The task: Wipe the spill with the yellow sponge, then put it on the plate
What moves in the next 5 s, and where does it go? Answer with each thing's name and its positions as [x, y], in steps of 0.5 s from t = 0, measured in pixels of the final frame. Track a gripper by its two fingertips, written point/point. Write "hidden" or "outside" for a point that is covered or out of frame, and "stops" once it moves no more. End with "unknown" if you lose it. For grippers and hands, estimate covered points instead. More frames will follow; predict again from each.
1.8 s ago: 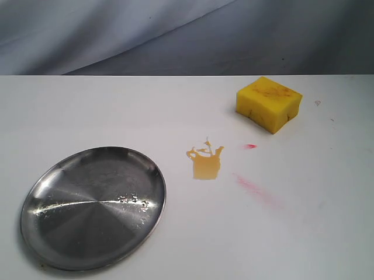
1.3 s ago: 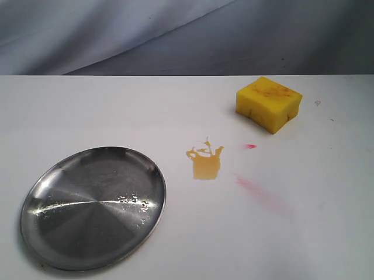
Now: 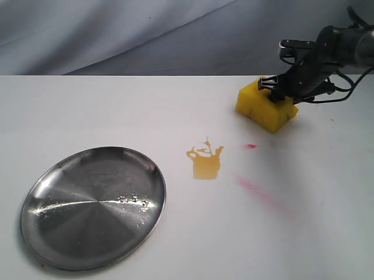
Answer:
yellow sponge: [267, 105] [254, 102] [215, 89] [202, 129] [217, 145] [227, 159] [222, 163] [226, 144] [210, 140] [235, 186] [251, 142]
robot's right gripper: [272, 102]/[292, 103] [282, 92]/[287, 92] [224, 78]/[230, 76] [200, 130]/[205, 128] [219, 143]/[224, 141] [237, 149]/[241, 146] [221, 187]/[224, 183] [233, 145]/[237, 142] [215, 136]/[219, 135] [242, 183]/[245, 180] [257, 138]/[261, 137]

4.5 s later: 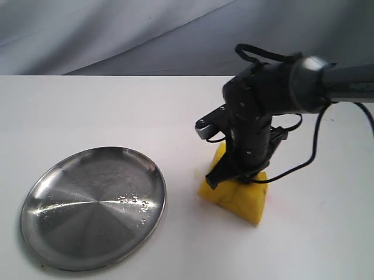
yellow sponge: [235, 186] [251, 142] [218, 151] [247, 177] [225, 180] [129, 150] [106, 173] [116, 191] stops
robot's right gripper: [242, 183]/[245, 180] [257, 138]/[261, 137] [205, 150]/[208, 148] [247, 200]/[250, 197] [261, 155]/[265, 154] [137, 138]/[141, 136] [112, 168]/[119, 165] [94, 169]/[125, 159] [152, 155]/[152, 155] [217, 180]/[217, 180] [333, 173]/[333, 173]

